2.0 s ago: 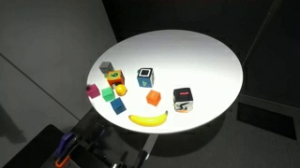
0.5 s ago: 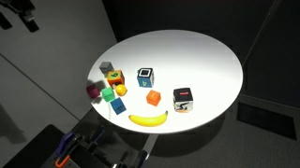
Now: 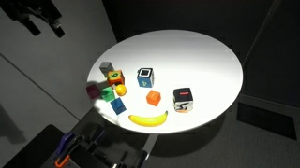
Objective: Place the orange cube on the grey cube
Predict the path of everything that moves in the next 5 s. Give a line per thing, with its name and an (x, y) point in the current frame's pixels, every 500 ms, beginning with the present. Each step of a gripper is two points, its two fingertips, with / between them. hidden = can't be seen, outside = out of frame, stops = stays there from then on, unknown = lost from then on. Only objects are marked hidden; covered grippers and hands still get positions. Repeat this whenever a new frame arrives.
gripper: (61, 36)/(39, 35) (83, 38)/(60, 37) (108, 46)/(86, 47) (120, 59)/(100, 59) (125, 73)/(107, 69) (130, 83)/(113, 78) (133, 86)/(117, 80) (133, 85)/(118, 79) (137, 88)/(122, 81) (148, 91)/(134, 83) (153, 91)/(139, 84)

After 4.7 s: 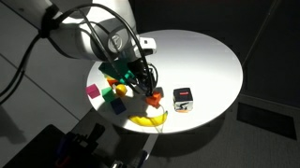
orange cube: (153, 98) (153, 98) (153, 98) (153, 98) (153, 98) (152, 98) (148, 93) (141, 86) (134, 78) (131, 75) (130, 74)
gripper: (151, 91)/(137, 84) (156, 91)/(142, 84) (159, 93)/(145, 87) (160, 96)/(146, 90) (160, 98)/(151, 95) (158, 98)/(150, 95) (155, 92)/(147, 89) (147, 82)/(140, 80) (138, 74)/(130, 73) (135, 73)/(128, 72) (135, 73)/(128, 72)

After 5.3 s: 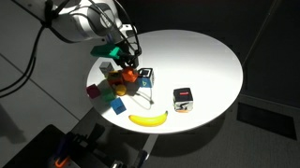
orange cube: (130, 74) (126, 70) (122, 67) (116, 62) (109, 58) (106, 57) (103, 58) (101, 59) stops
gripper: (135, 73)/(128, 72) (133, 72)/(126, 71) (127, 66)/(120, 65) (120, 61)/(113, 61) (114, 54)/(107, 56) (108, 54)/(100, 55) (107, 55)/(99, 56) (105, 56)/(98, 57) (104, 56)/(97, 57) (106, 57)/(99, 58) (107, 58)/(101, 59)

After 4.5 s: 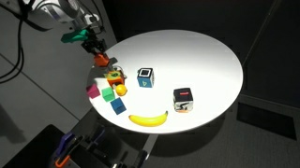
gripper: (106, 57)/(99, 58) (107, 58)/(101, 59) (107, 58)/(101, 59) (106, 59)/(100, 60) (108, 58)/(96, 59) (107, 54)/(95, 56) (107, 50)/(95, 50) (109, 49)/(97, 50) (109, 52)/(96, 53) (106, 55)/(92, 56) (99, 55)/(84, 55)

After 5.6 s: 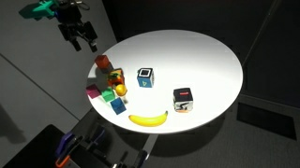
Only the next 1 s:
gripper: (95, 51)/(80, 51) (92, 48)/(77, 46) (88, 43)/(73, 41)

